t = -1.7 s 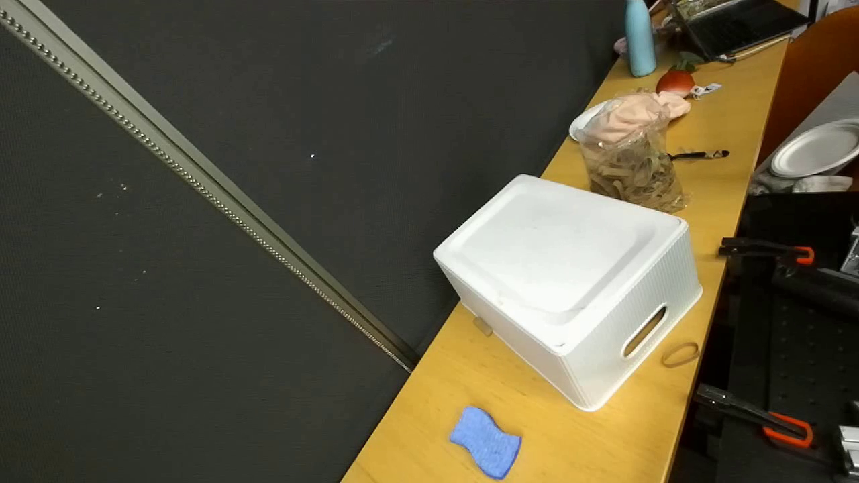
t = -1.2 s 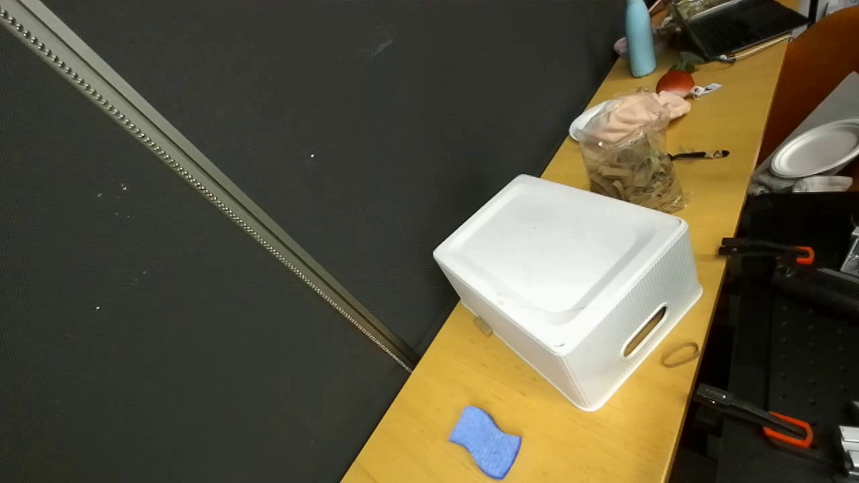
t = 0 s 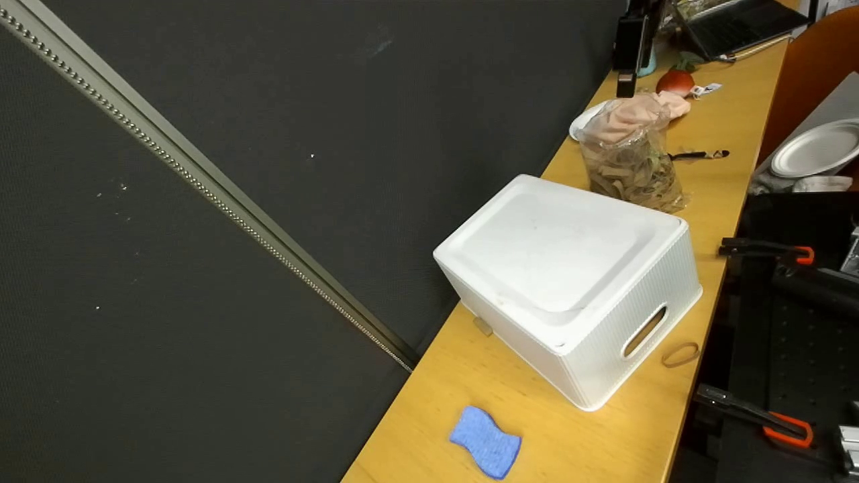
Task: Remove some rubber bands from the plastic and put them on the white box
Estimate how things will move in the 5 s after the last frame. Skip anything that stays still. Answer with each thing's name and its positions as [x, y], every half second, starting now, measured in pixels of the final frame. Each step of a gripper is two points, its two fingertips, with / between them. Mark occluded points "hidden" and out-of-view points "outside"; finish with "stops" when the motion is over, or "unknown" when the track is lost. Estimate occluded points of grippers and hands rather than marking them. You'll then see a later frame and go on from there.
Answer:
gripper: [640, 68]/[626, 97] [630, 95]/[616, 121] [614, 119]/[607, 134] [617, 130]/[617, 130] [635, 134]/[634, 136] [637, 137]/[628, 154] [639, 132]/[626, 157] [646, 134]/[632, 163] [639, 132]/[624, 164] [635, 146]/[620, 180] [637, 130]/[620, 164]

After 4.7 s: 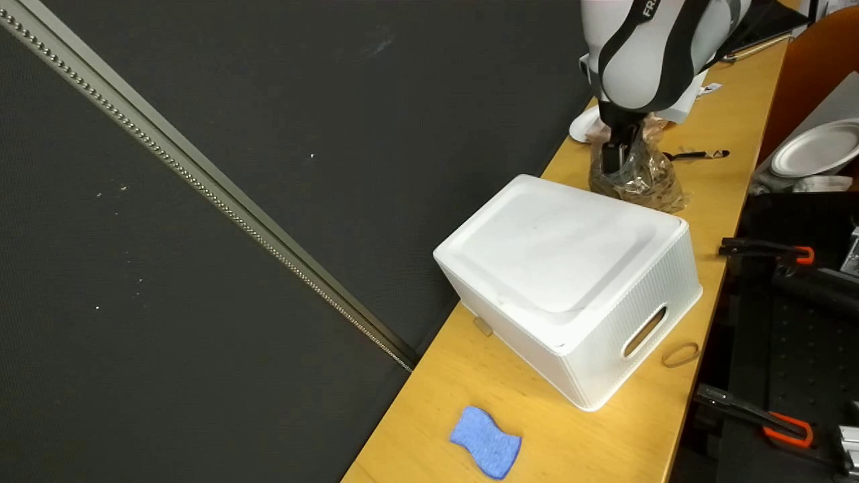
small bunch of tan rubber bands: [628, 170] [628, 170] [628, 170] [628, 170] [628, 171] [629, 171] [629, 170] [629, 164] [626, 144] [620, 121] [610, 107]
gripper: [635, 145]/[620, 179] [638, 123]/[620, 157] [638, 122]/[621, 154] [635, 133]/[626, 151] [642, 138]/[630, 161] [647, 146]/[635, 171] [647, 149]/[634, 174] [640, 159]/[637, 165] [632, 143]/[631, 145] [622, 115]/[621, 117] [610, 97]/[608, 100]

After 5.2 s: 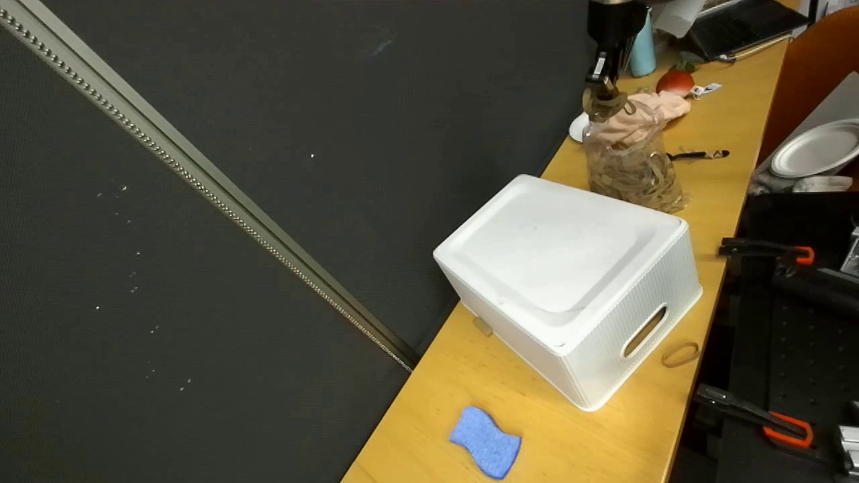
small bunch of tan rubber bands: [605, 103] [578, 103] [541, 128] [529, 161] [526, 195] [540, 219] [548, 231] stops
gripper: [606, 100]/[604, 102] [580, 102]/[578, 104] [540, 120]/[539, 122] [517, 167]/[516, 169] [523, 194]/[523, 196] [540, 215]/[539, 217] [542, 212]/[538, 228] [535, 185]/[526, 215] [548, 134]/[535, 163] [592, 110]/[584, 127] [602, 132]/[600, 135]

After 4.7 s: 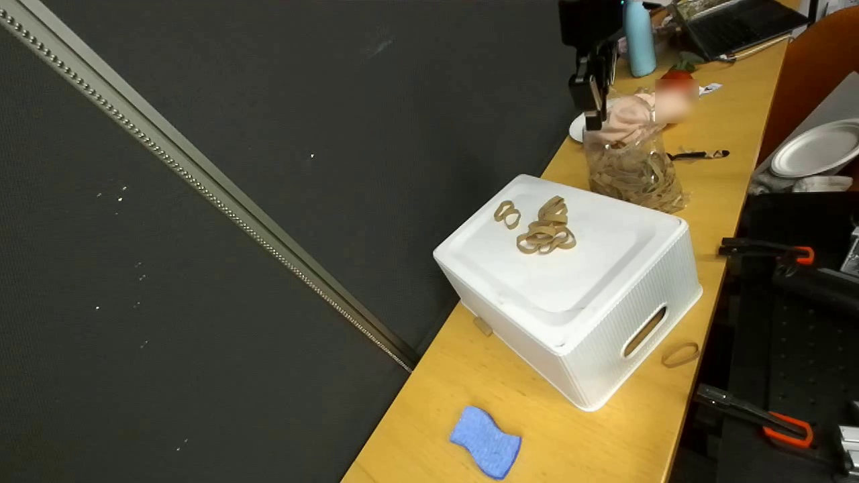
gripper: [600, 120]/[595, 129] [608, 133]/[605, 137] [622, 126]/[618, 131] [637, 125]/[635, 129] [638, 139]/[638, 139] [634, 153]/[633, 153] [621, 164]/[619, 168] [624, 152]/[612, 170] [634, 156]/[621, 175] [651, 158]/[639, 178] [659, 154]/[645, 176]

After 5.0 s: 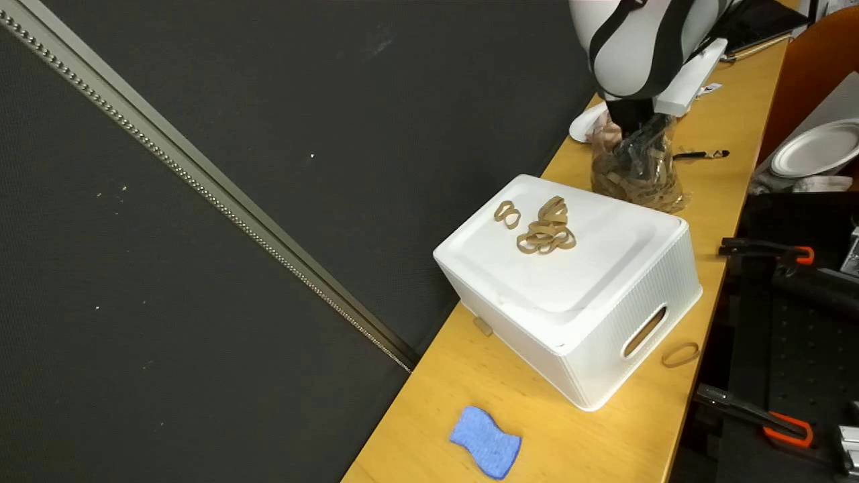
large bunch of tan rubber bands: [632, 181] [632, 181] [631, 181] [622, 156] [612, 130] [609, 118] [604, 107] [590, 104] [563, 122] [533, 146] [503, 170]
gripper: [659, 154]/[645, 176] [647, 168]/[636, 187] [640, 176]/[639, 179] [628, 149]/[627, 152] [611, 121]/[610, 123] [608, 109]/[607, 112] [605, 101]/[603, 103] [591, 95]/[590, 98] [561, 93]/[559, 95] [533, 115]/[532, 117] [507, 159]/[506, 161]

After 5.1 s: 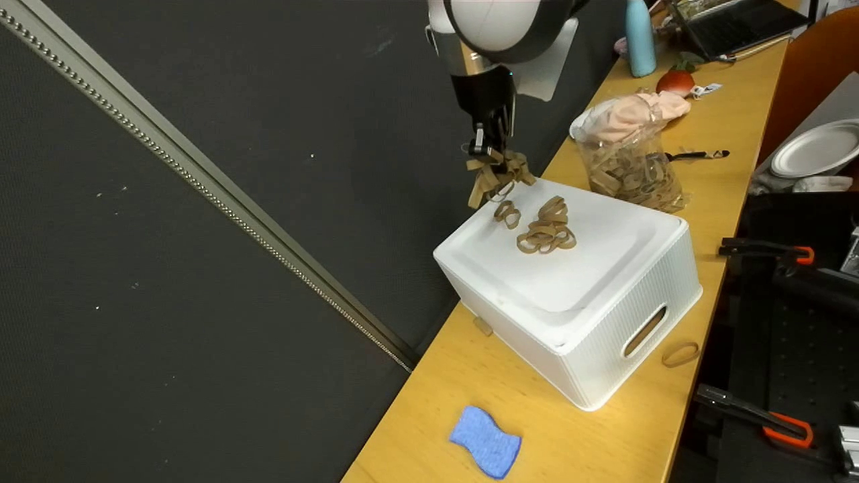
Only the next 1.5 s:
large bunch of tan rubber bands: [498, 176] [505, 203] [514, 235] [517, 256]
gripper: [501, 167]/[500, 170] [509, 194]/[508, 196] [518, 224]/[517, 227] [519, 217]/[515, 236]

